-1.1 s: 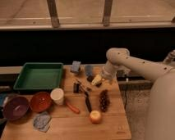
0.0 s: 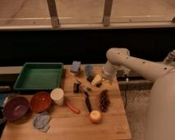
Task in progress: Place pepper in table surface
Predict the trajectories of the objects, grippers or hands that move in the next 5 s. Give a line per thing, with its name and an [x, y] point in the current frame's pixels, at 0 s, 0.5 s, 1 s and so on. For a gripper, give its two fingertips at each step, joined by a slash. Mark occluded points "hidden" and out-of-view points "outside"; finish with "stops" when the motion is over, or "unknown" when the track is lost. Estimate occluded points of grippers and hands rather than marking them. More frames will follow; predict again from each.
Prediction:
robot's right gripper: [92, 87]/[107, 84] [92, 87]/[107, 84] [92, 87]/[107, 84] [91, 86]/[106, 83] [79, 90]/[92, 83] [71, 101]/[83, 89] [71, 101]/[83, 89] [66, 109]/[77, 96] [65, 112]/[76, 98] [63, 115]/[74, 102] [63, 117]/[74, 104]

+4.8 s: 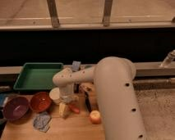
red pepper: [72, 108] [72, 108] [72, 110] [72, 111] [74, 107] [81, 97] [84, 93] [81, 98] [77, 104] [74, 108] [73, 110]
robot's right gripper: [63, 117]/[74, 104] [65, 115]/[73, 106] [69, 111]/[70, 109] [69, 112]/[69, 111] [70, 110]/[70, 109] [79, 97]/[80, 96] [81, 91]/[81, 90] [77, 97]/[78, 97] [72, 103]/[73, 102] [67, 110]/[73, 105] [65, 113]/[74, 105]

